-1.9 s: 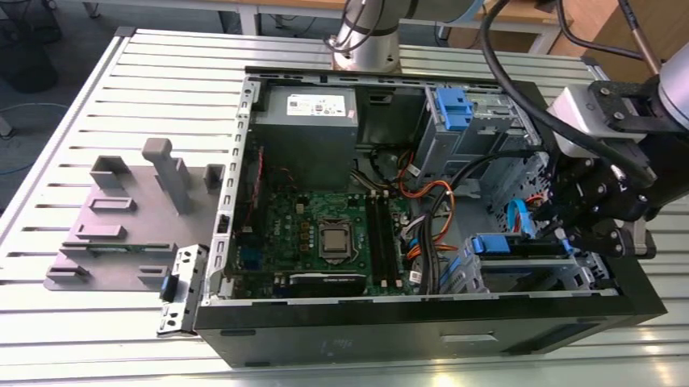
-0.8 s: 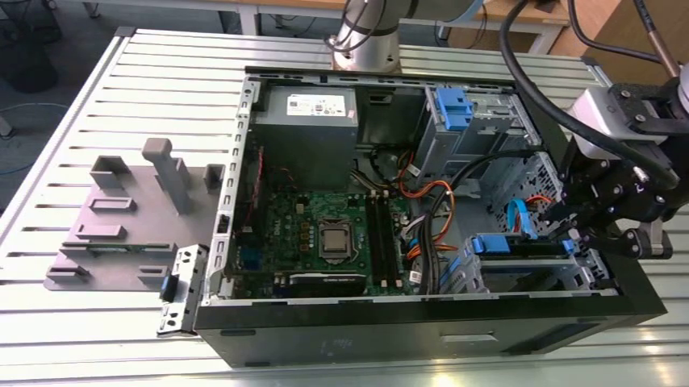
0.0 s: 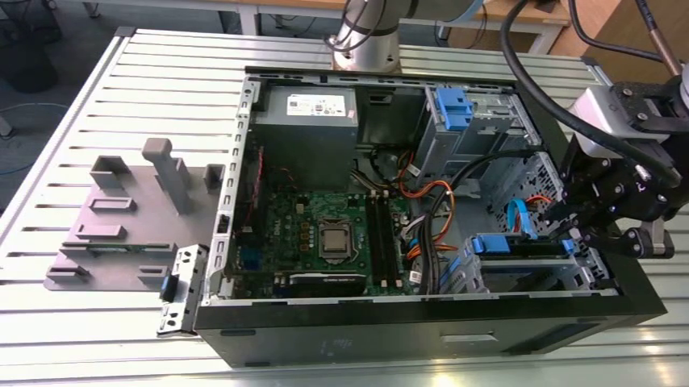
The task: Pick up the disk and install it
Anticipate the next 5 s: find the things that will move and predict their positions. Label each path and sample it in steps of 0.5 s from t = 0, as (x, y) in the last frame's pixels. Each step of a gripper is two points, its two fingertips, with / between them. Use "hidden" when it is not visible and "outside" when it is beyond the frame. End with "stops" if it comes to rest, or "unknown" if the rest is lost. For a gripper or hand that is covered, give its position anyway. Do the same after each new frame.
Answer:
gripper: (556, 216)/(562, 233) (556, 216)/(562, 233) (555, 216)/(562, 233) (554, 213)/(563, 236) (553, 209)/(563, 237) (549, 202)/(559, 230) (547, 197)/(556, 224) stops

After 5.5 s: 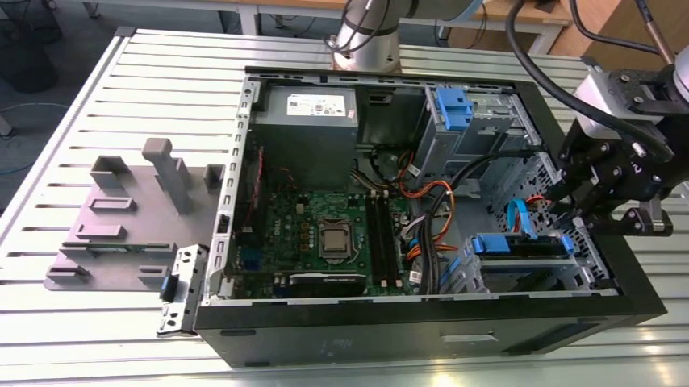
gripper: (555, 196)/(565, 223) (559, 197)/(569, 224) (558, 199)/(568, 226) (558, 199)/(567, 226) (559, 205)/(565, 220) (561, 210)/(563, 215) (561, 210)/(563, 215) (560, 210)/(562, 216) (557, 211)/(559, 216) (552, 212)/(554, 217) (553, 217)/(555, 222)

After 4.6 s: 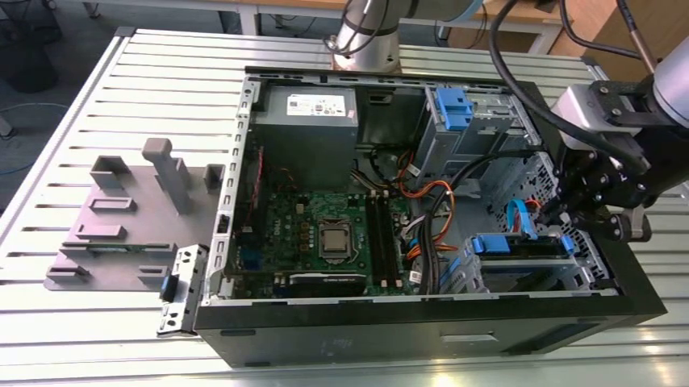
gripper: (552, 213)/(554, 218) (553, 218)/(555, 223) (554, 222)/(556, 227) (555, 224)/(557, 230) (556, 227)/(558, 232) (556, 226)/(558, 232) (557, 227)/(559, 232) (559, 230)/(561, 236) (558, 233)/(560, 238) stops

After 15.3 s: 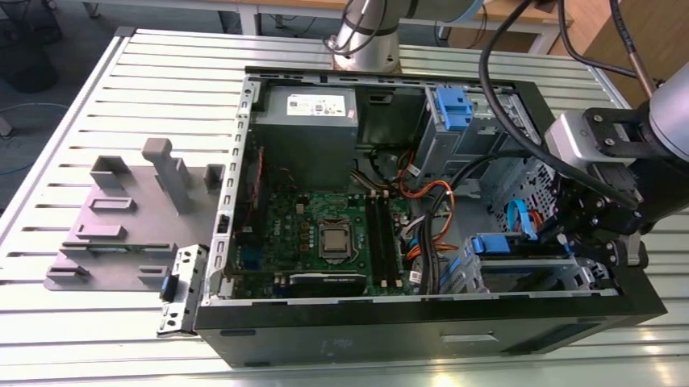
gripper: (550, 232)/(552, 238) (549, 233)/(551, 239) (548, 233)/(550, 239) (548, 233)/(550, 239) (547, 229)/(551, 244) (548, 226)/(554, 244) (554, 220)/(560, 238) (558, 216)/(564, 235) (557, 216)/(564, 234) (550, 217)/(556, 235) (551, 215)/(557, 233)

